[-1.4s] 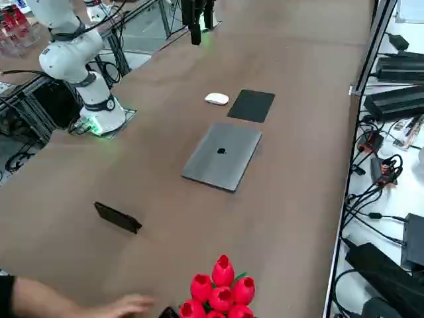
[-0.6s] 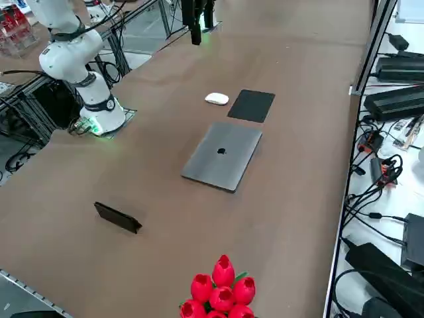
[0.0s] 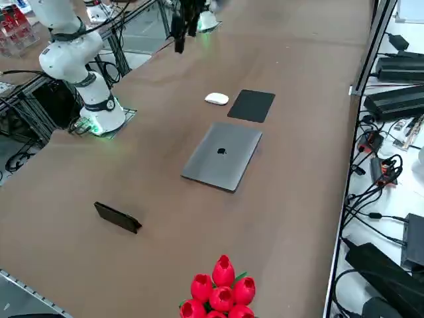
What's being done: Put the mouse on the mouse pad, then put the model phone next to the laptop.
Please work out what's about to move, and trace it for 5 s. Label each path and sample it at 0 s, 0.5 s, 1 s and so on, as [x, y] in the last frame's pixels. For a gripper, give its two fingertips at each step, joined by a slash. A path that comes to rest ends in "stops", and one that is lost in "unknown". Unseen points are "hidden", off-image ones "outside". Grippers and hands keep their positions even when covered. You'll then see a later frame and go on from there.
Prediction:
gripper: [179, 52]/[192, 36] [189, 73]/[198, 57] [209, 87]/[219, 75] [210, 99]/[220, 88] [211, 103]/[221, 92] [212, 101]/[222, 90] [211, 104]/[220, 93] stops

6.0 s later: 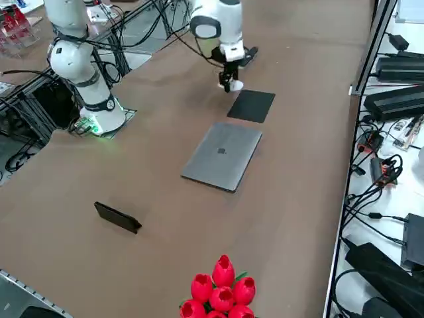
white computer mouse: [231, 85] [239, 92] [248, 99] [253, 101] stops
gripper: [227, 92]/[236, 82] [243, 95]/[248, 85] [247, 111]/[251, 101] [253, 107]/[257, 96] [253, 107]/[257, 97] [253, 109]/[258, 96] [262, 95]/[268, 81] [236, 97]/[250, 82] [190, 150]/[209, 134] [144, 187]/[165, 166] [105, 208]/[128, 185]

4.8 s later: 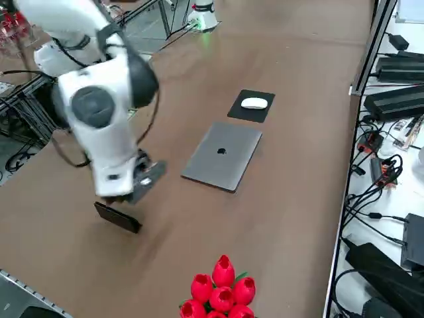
dark green model phone: [117, 217] [117, 217] [117, 217] [117, 217] [117, 217] [117, 218] [120, 213] [137, 204] [163, 197] [188, 191] [193, 192]
gripper: [120, 200]/[142, 177] [95, 215]/[118, 193] [88, 223]/[109, 201] [95, 223]/[116, 201] [99, 224]/[118, 204] [106, 225]/[117, 212] [114, 219]/[117, 216] [136, 190]/[139, 186] [172, 181]/[174, 176] [191, 188]/[192, 184] [189, 189]/[191, 185]

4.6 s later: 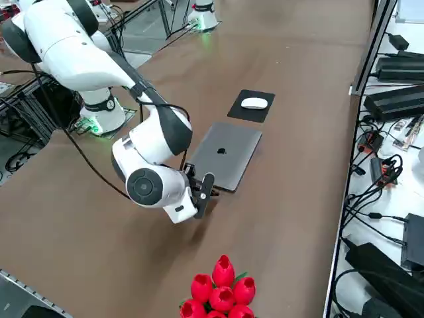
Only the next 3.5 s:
dark green model phone: [195, 189] [193, 193] [191, 197] [190, 200] stops
gripper: [191, 189]/[192, 185] [189, 190]/[191, 185] [188, 192]/[189, 187] [185, 199]/[190, 182] [173, 220]/[182, 194] [171, 211]/[180, 180] [197, 147]/[204, 120] [223, 95]/[231, 75]

